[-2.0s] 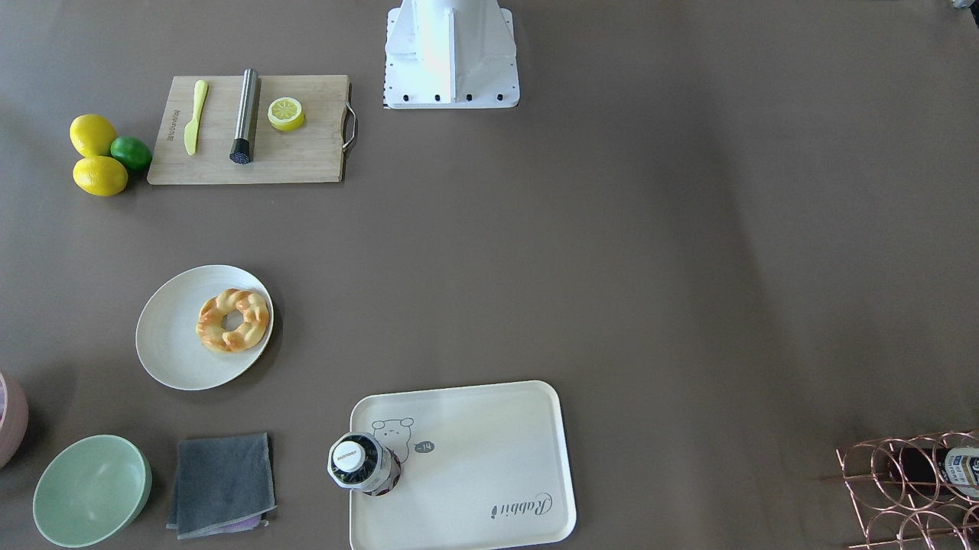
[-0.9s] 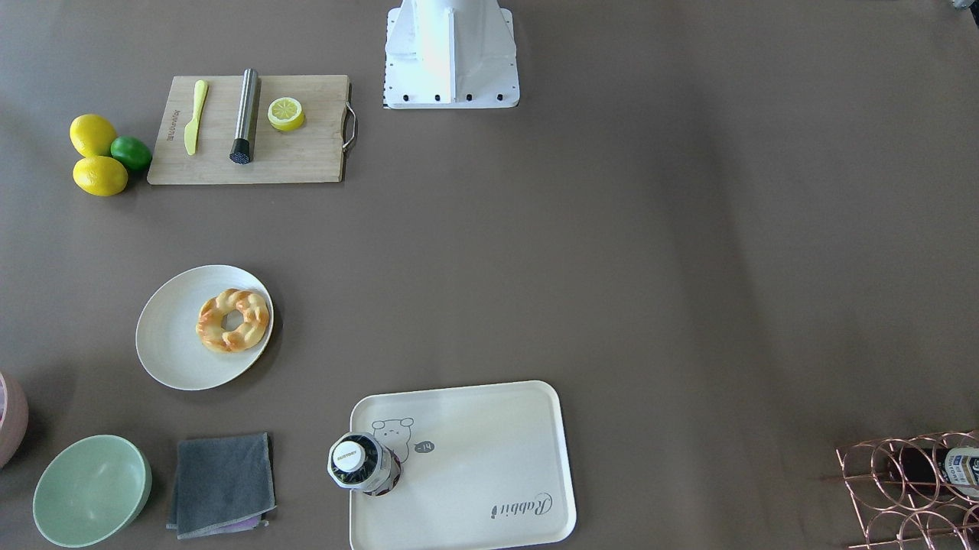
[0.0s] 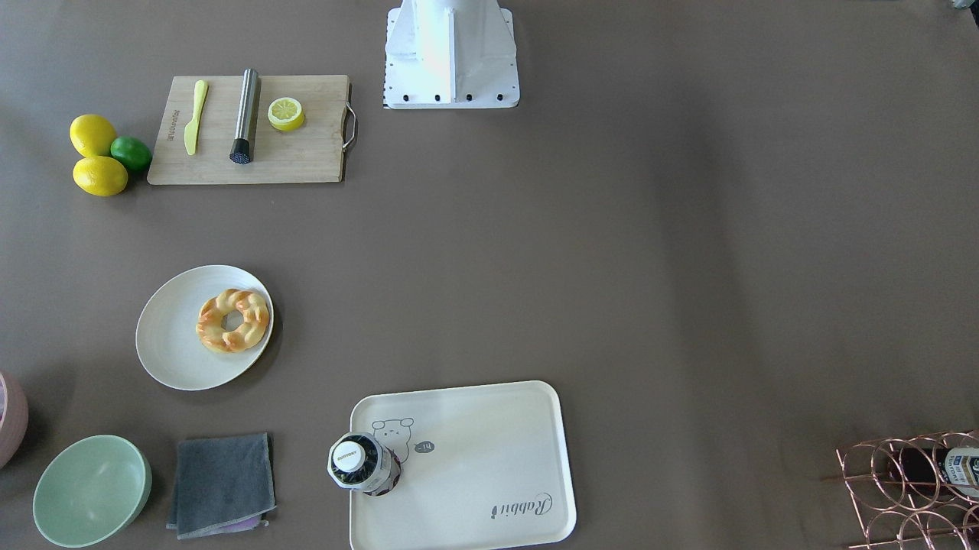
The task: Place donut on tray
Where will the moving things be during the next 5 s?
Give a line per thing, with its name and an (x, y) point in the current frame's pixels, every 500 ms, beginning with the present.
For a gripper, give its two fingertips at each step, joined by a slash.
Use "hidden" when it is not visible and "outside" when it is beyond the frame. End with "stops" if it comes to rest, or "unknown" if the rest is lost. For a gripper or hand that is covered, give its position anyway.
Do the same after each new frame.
white round plate: (205, 327) (205, 327) (205, 327) (205, 327) (205, 327) (224, 322) (261, 312) (299, 302) (437, 254) (577, 210) (667, 199)
golden twisted donut: (233, 319) (233, 319) (233, 319) (233, 319) (233, 319) (251, 315) (289, 305) (326, 296) (459, 251) (593, 210) (681, 199)
robot's left gripper: outside outside outside outside outside outside outside outside outside (920, 238)/(878, 226) (855, 242)/(813, 229)
robot's right gripper: outside outside outside (111, 288)/(43, 299) (156, 304)/(103, 313) (162, 308)/(133, 311) (164, 310)/(161, 310) (226, 303)/(223, 304) (384, 261)/(382, 261) (503, 194)/(501, 194) (597, 184)/(594, 184)

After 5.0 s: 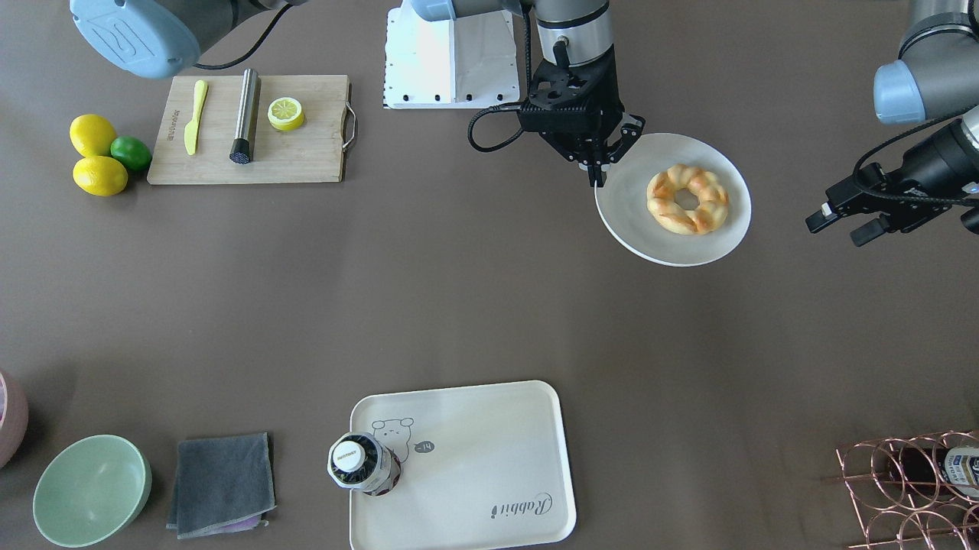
white round plate: (673, 199) (688, 203) (702, 207) (702, 213) (702, 215) (701, 215) (696, 211) (691, 207) (681, 248) (671, 296) (661, 345)
golden twisted donut: (687, 199) (701, 203) (716, 207) (719, 218) (719, 221) (717, 221) (707, 217) (697, 213) (688, 252) (680, 300) (671, 347)
robot's left gripper: (852, 242)/(810, 228) (817, 235)/(777, 221) (796, 229)/(761, 215) (776, 223)/(757, 215) (774, 218)/(758, 211) (765, 215)/(762, 213) (756, 209)/(754, 209) (753, 210)/(751, 209) (750, 204)/(749, 203) (744, 246)/(743, 246) (729, 329)/(727, 329)
robot's right gripper: (600, 184)/(597, 184) (628, 189)/(625, 189) (632, 190)/(629, 190) (631, 194)/(628, 194) (630, 196)/(627, 195) (630, 196)/(628, 195) (631, 195)/(628, 195) (644, 196)/(612, 194) (646, 185)/(579, 183) (598, 180)/(530, 179) (465, 233)/(395, 236)

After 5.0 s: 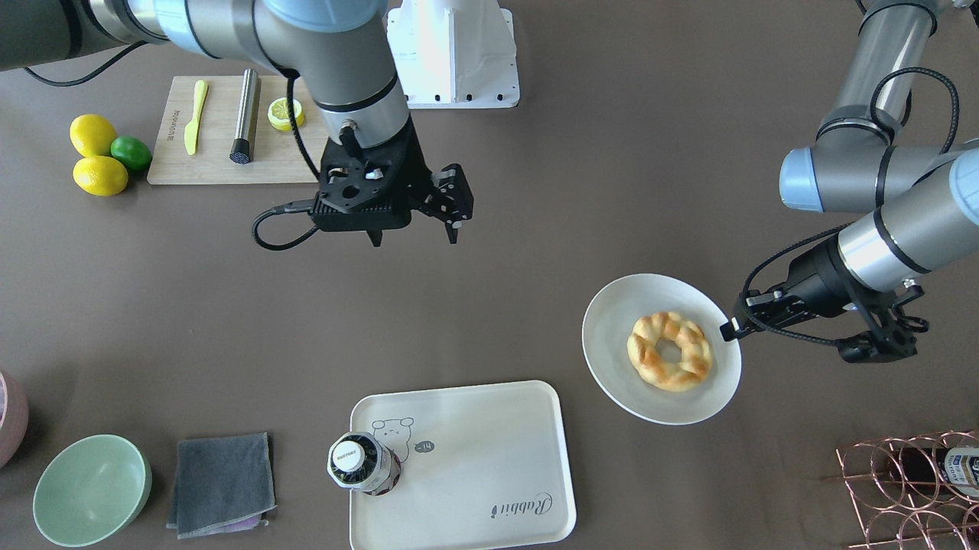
white round plate: (661, 348) (652, 373) (580, 417) (505, 462) (484, 466) stops
golden twisted donut: (670, 350) (660, 374) (588, 414) (512, 456) (491, 457) stops
robot's left gripper: (727, 335)/(726, 335) (676, 401)/(674, 401) (606, 439)/(604, 439) (563, 439)/(561, 440) (538, 430)/(535, 431) (610, 424)/(566, 435) (775, 371)/(721, 375) outside/(923, 313) outside outside outside
robot's right gripper: (455, 237)/(385, 240) (273, 280)/(200, 291) (21, 278)/outside outside outside outside outside stops

